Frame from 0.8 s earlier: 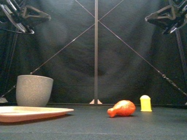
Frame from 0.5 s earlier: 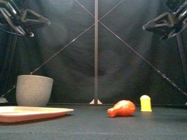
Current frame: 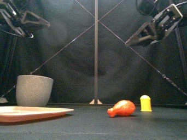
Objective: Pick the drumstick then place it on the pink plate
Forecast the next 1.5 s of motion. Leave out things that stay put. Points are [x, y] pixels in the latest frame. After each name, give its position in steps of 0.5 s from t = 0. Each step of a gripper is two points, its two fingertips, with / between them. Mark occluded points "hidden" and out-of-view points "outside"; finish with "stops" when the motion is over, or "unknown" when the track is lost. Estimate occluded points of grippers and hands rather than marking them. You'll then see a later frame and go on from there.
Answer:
left gripper: [50, 25]/[49, 26] [49, 27]/[48, 28] [49, 29]/[48, 30] [48, 30]/[47, 32]
right gripper: [126, 44]/[127, 45] [110, 66]/[112, 68] [117, 86]/[112, 87] [126, 103]/[117, 101]

